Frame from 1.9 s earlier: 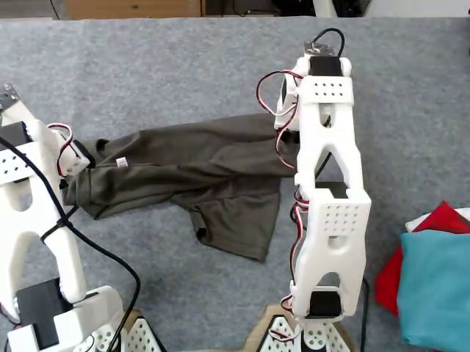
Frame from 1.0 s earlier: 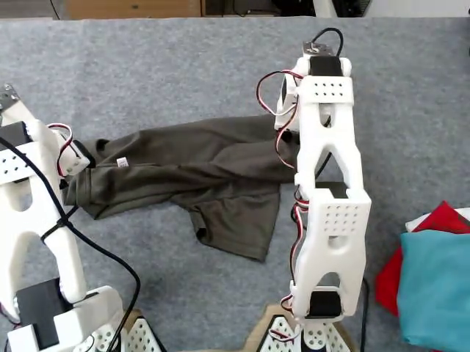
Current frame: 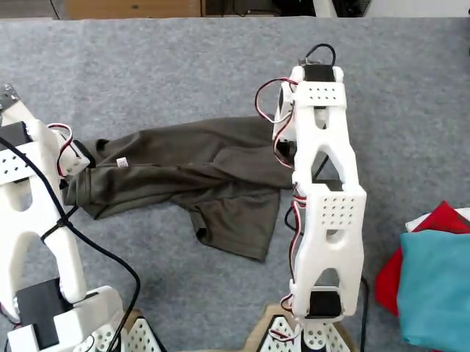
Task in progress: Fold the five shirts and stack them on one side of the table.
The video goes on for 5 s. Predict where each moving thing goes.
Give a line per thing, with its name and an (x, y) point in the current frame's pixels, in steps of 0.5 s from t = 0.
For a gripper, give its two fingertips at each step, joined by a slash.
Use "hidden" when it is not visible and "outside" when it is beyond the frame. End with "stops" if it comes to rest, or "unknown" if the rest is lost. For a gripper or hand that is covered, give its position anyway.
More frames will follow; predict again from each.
right gripper: (281, 153)/(301, 155) (287, 153)/(307, 155) (289, 152)/(310, 155) (285, 154)/(305, 157) (286, 156)/(299, 158) (290, 156)/(297, 158) (291, 147)/(297, 149) (292, 142)/(297, 144) stops

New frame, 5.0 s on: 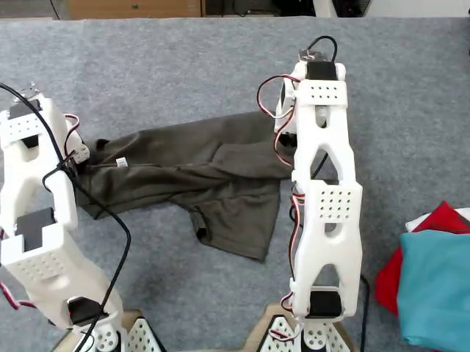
dark olive T-shirt: (200, 175) (200, 175) (199, 174) (199, 174) (198, 174) (193, 164) (187, 153) (186, 147) (205, 156) (225, 165) (219, 153)
left gripper: (77, 169)/(84, 165) (76, 170)/(90, 162) (74, 167)/(85, 161) (72, 164)/(80, 160) (70, 161)/(75, 158) (56, 139)/(61, 136) (42, 116)/(47, 113) (31, 98)/(35, 95) outside outside outside
right gripper: (292, 142)/(297, 144) (292, 142)/(297, 144) (292, 142)/(297, 144) (292, 142)/(297, 144) (292, 142)/(297, 144) (297, 119)/(303, 120) (302, 96)/(308, 97) (306, 77)/(312, 78) outside outside outside

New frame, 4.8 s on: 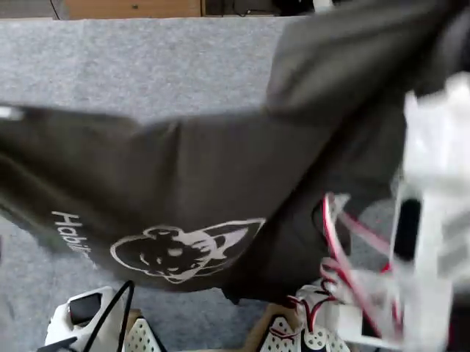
dark olive T-shirt: (236, 170) (192, 128) (193, 131) (199, 151) (205, 171) (205, 176) (204, 178) stops
left gripper: outside (29, 48)/(33, 45) (47, 66)/(51, 63) (55, 110)/(59, 107) (63, 153)/(67, 151) (69, 173)/(75, 171) (76, 187)/(81, 185) (80, 197)/(87, 195) (79, 188)/(94, 183) (80, 181)/(105, 171) (81, 178)/(110, 166)
right gripper: outside (317, 18)/(323, 18) (303, 31)/(308, 31) (305, 66)/(310, 67) (307, 101)/(312, 103) (304, 142)/(311, 143) (301, 184)/(308, 184) (297, 220)/(306, 220) (272, 211)/(282, 210) (241, 200)/(252, 197) (224, 198)/(236, 194)

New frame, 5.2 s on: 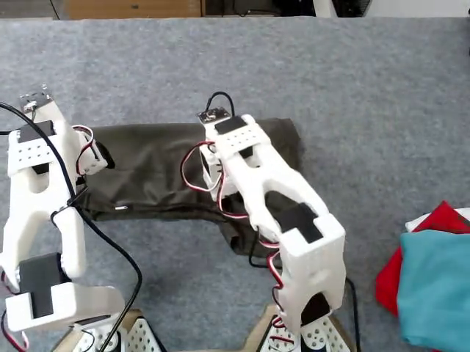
dark olive T-shirt: (203, 180) (203, 180) (203, 180) (203, 187) (206, 192) (206, 193) (206, 193) (206, 191) (205, 182) (203, 172) (203, 172)
left gripper: (81, 178)/(111, 166) (81, 178)/(111, 166) (81, 178)/(111, 166) (85, 182)/(113, 171) (86, 182)/(113, 171) (94, 158)/(118, 147) (97, 147)/(111, 139) (102, 145)/(109, 141) (105, 147)/(111, 142) (94, 144)/(108, 137) (81, 137)/(97, 130)
right gripper: (222, 200)/(234, 196) (237, 200)/(249, 196) (228, 210)/(239, 205) (226, 230)/(236, 225) (220, 229)/(230, 223) (244, 165)/(254, 162) (253, 146)/(262, 144) (255, 141)/(263, 139) (262, 130)/(270, 129) (276, 115)/(285, 115) (278, 109)/(287, 109)

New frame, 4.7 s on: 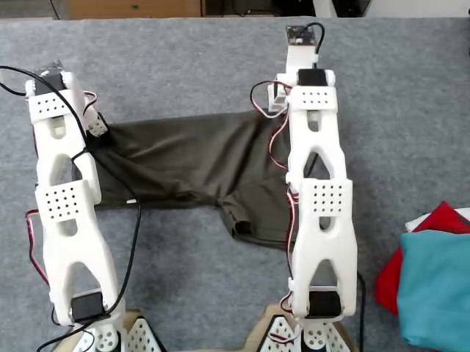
dark olive T-shirt: (203, 172) (203, 172) (203, 172) (203, 172) (201, 172) (201, 172) (201, 172) (201, 172) (201, 172) (198, 173) (189, 175)
left gripper: (88, 145)/(109, 135) (76, 132)/(89, 126) (89, 172)/(105, 165) (90, 182)/(107, 175) (84, 187)/(103, 179) (81, 190)/(99, 182) (81, 191)/(98, 183) (80, 175)/(97, 167) (94, 182)/(111, 177) (97, 201)/(114, 196) (81, 203)/(99, 196)
right gripper: (278, 112)/(286, 112) (279, 106)/(288, 106) (279, 106)/(288, 106) (277, 114)/(285, 114) (278, 117)/(287, 117) (289, 114)/(298, 114) (312, 108)/(321, 109) (312, 108)/(321, 109) (260, 116)/(268, 116) (260, 117)/(269, 117) (283, 112)/(292, 113)

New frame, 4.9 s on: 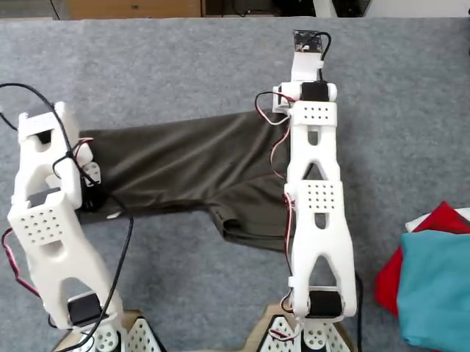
left gripper: (80, 208)/(98, 202) (86, 181)/(103, 174) (88, 157)/(105, 151) (72, 163)/(94, 157) (53, 215)/(75, 202) (56, 254)/(80, 242) (59, 260)/(82, 247) (61, 265)/(83, 253) stops
right gripper: (282, 114)/(291, 114) (286, 104)/(295, 105) (293, 93)/(302, 92) (304, 93)/(312, 89) (284, 179)/(290, 172) (270, 247)/(272, 237) (266, 253)/(268, 243) (263, 258)/(264, 249) stops

